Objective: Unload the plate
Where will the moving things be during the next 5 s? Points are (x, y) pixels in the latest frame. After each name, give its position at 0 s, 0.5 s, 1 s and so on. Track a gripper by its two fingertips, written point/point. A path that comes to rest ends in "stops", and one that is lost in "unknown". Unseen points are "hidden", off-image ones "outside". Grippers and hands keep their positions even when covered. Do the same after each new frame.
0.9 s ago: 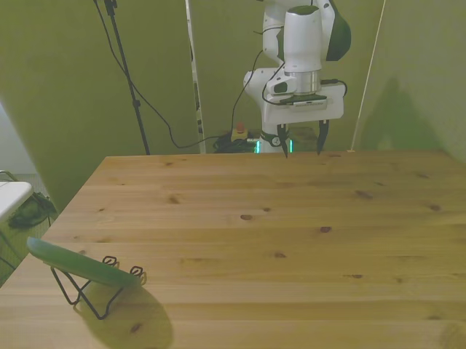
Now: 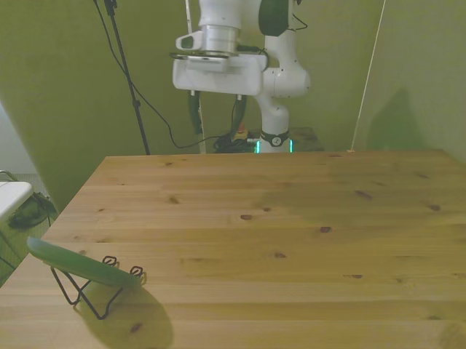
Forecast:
gripper: (207, 133)/(239, 137) (124, 116)/(151, 124) (82, 134)/(105, 144) (19, 139)/(31, 148) (22, 169)/(37, 182) (13, 189)/(23, 201) (28, 207)/(38, 215) (52, 238)/(64, 249) (68, 242)/(84, 253) (66, 244)/(82, 255) (56, 250)/(72, 262)

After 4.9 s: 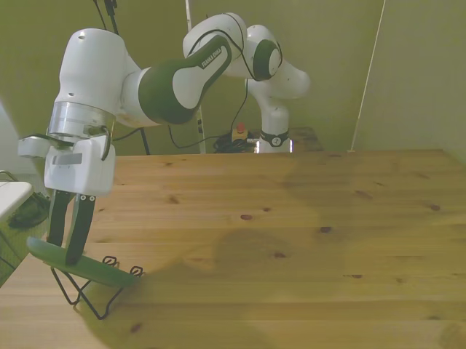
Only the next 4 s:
green plate: (83, 262) (82, 262) (58, 265) (46, 273) (38, 246) (115, 231) (161, 229) (160, 246) (160, 263)
black wire plate stand: (95, 285) (93, 284) (73, 289) (60, 294) stops
gripper: (57, 248)/(73, 260) (58, 256)/(71, 267) (59, 258)/(66, 263) (62, 260)/(63, 260) (53, 235)/(53, 235) (128, 201)/(128, 201) (214, 218)/(214, 218) (195, 270)/(195, 270) (191, 280)/(191, 280)

